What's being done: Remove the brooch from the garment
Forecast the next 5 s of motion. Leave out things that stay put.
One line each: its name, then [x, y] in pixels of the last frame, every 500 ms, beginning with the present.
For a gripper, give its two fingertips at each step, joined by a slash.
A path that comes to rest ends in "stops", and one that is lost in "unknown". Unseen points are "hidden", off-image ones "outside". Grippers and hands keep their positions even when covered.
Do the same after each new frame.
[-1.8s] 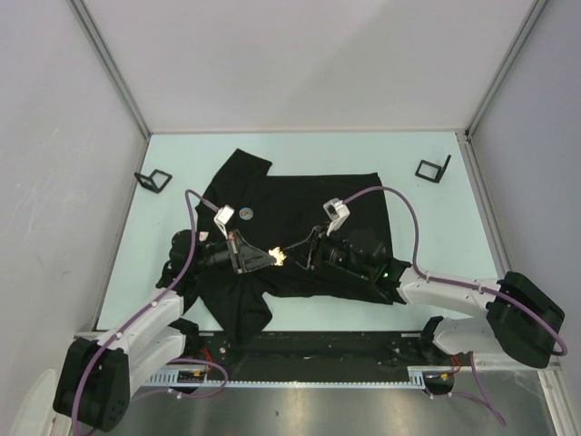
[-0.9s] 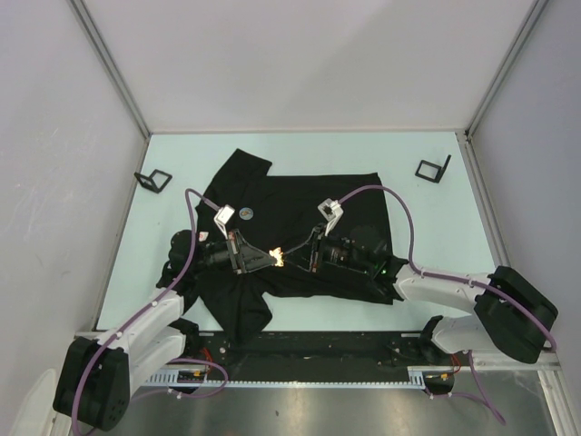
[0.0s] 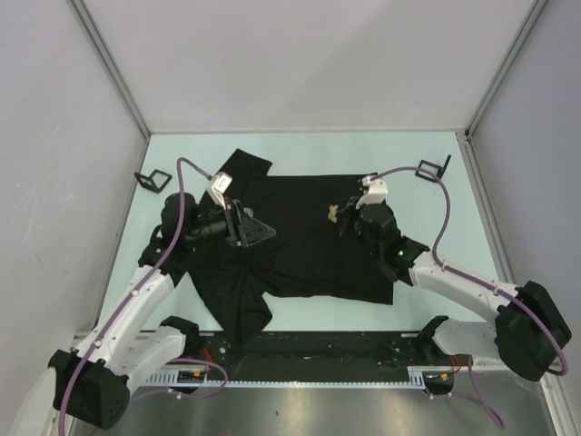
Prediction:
gold leaf-shaped brooch: [333, 213] hidden hidden hidden hidden hidden hidden hidden [428, 170] stops
robot's left gripper: [267, 228]/[275, 230] [268, 216]/[278, 218] [272, 222]/[283, 223] [275, 227]/[286, 227] [276, 227]/[287, 227] [276, 227]/[287, 227] [277, 228]/[287, 228] [277, 228]/[287, 228] [273, 228]/[285, 228] [251, 224]/[266, 223] [234, 224]/[241, 218]
robot's right gripper: [338, 213]/[338, 213] [403, 169]/[403, 169] [417, 161]/[417, 161] [429, 163]/[429, 163] [432, 165]/[432, 165] [436, 168]/[436, 168] [435, 168]/[436, 168] [430, 166]/[436, 166] [401, 161]/[417, 160] [305, 157]/[324, 157] [257, 207]/[266, 204]

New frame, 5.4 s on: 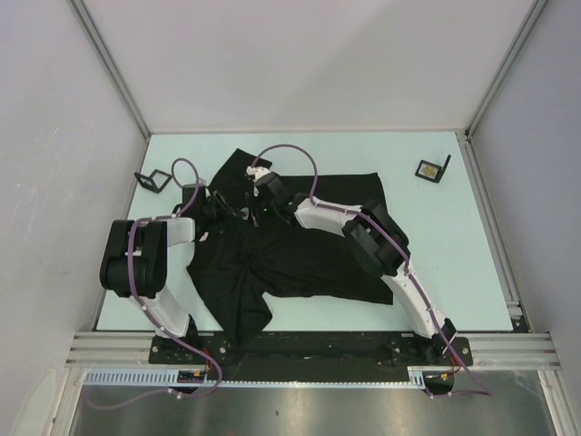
robot's left gripper: [239, 219]/[244, 214] [241, 213]/[246, 208] [240, 213]/[247, 204] [244, 210]/[249, 204] [247, 210]/[247, 209] [246, 211]/[246, 211] [246, 211]/[246, 211] [241, 212]/[245, 207] [236, 211]/[242, 205] [237, 226]/[238, 224] [236, 227]/[238, 226]
robot's right gripper: [250, 219]/[256, 217] [253, 214]/[259, 212] [254, 215]/[263, 211] [255, 214]/[263, 210] [251, 218]/[261, 212] [245, 223]/[256, 215] [250, 219]/[255, 215] [252, 214]/[252, 214] [255, 209]/[255, 209] [241, 211]/[248, 206] [241, 218]/[251, 209]

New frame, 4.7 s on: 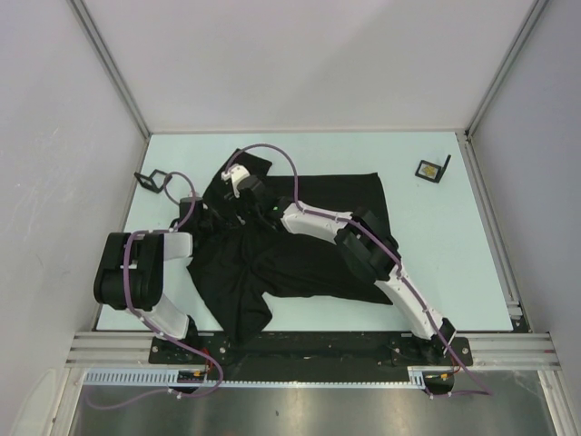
robot's left gripper: [236, 227]/[238, 225] [236, 227]/[238, 225] [236, 227]/[238, 226] [235, 225]/[237, 223] [236, 217]/[238, 215] [240, 200]/[242, 197] [249, 208]/[251, 205] [250, 208]/[252, 206] [249, 209]/[252, 205] [244, 208]/[247, 203] [245, 212]/[247, 209]
robot's right gripper: [238, 212]/[249, 204] [240, 217]/[251, 208] [242, 213]/[251, 207] [244, 203]/[246, 202] [247, 206]/[251, 204] [252, 212]/[258, 209] [253, 210]/[261, 206] [253, 210]/[262, 206] [254, 210]/[262, 207] [251, 203]/[259, 200] [254, 200]/[256, 199]

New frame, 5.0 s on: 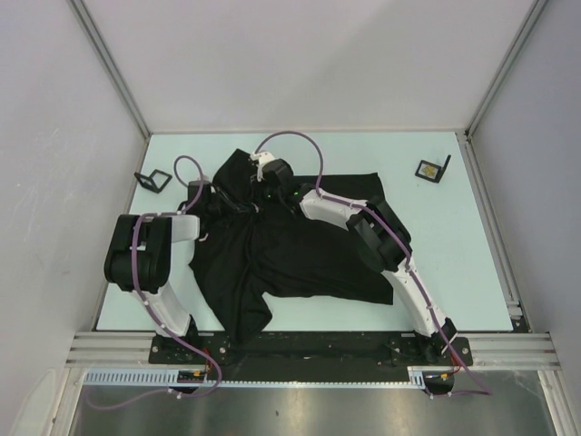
robot's left gripper: [245, 212]/[247, 209] [248, 208]/[251, 205] [250, 211]/[253, 207] [250, 210]/[253, 205] [252, 208]/[254, 206] [257, 206]/[257, 206] [256, 208]/[256, 208] [254, 208]/[254, 208] [253, 208]/[253, 208] [251, 207]/[251, 207] [246, 210]/[246, 210]

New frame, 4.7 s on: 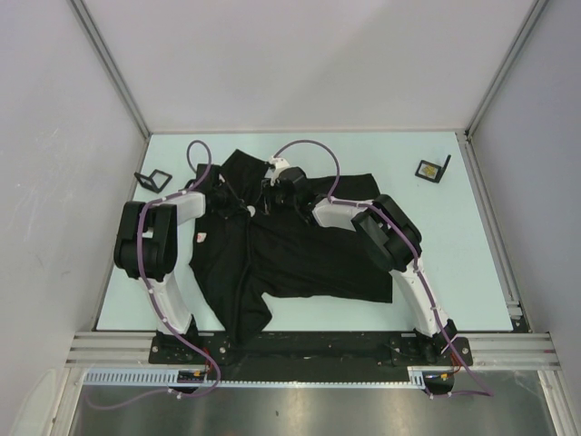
robot's left gripper: [246, 209]/[246, 209] [243, 212]/[247, 208] stops

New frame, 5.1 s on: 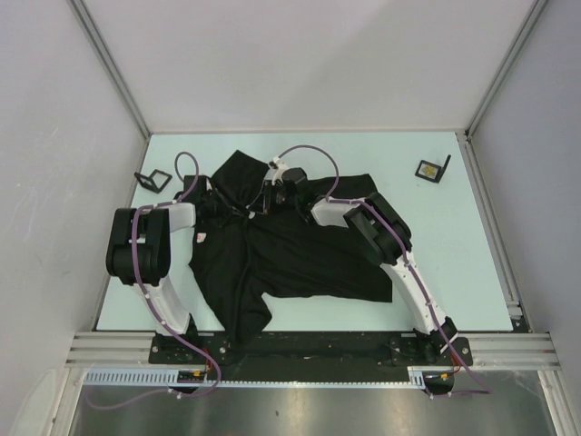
robot's left gripper: [241, 216]/[242, 215] [241, 216]/[242, 215] [242, 213]/[246, 208] [244, 209]/[248, 204] [245, 211]/[248, 208] [246, 214]/[250, 209] [248, 214]/[251, 209] [249, 215]/[251, 213] [244, 211]/[251, 204] stops

